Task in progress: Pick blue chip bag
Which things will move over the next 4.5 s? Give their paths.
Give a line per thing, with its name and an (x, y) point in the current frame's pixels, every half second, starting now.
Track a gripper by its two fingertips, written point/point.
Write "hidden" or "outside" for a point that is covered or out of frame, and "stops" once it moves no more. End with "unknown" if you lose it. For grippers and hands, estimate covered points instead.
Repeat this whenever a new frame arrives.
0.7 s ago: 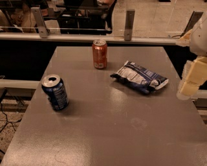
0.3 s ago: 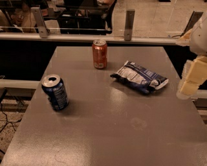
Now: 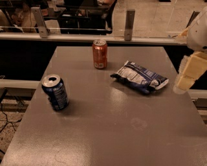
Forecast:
blue chip bag: (140, 78) (140, 78) (140, 78) (140, 78) (140, 78) (139, 78) (140, 76) (140, 73) (142, 64) (143, 53)
robot gripper: (179, 91)/(175, 40) (161, 82)/(165, 41) (146, 81)/(153, 47) (134, 84)/(143, 56) (129, 88)/(139, 63) (129, 86)/(137, 67) (131, 82)/(136, 69) (133, 77)/(136, 67) (135, 67)/(138, 58) (137, 57)/(139, 48)

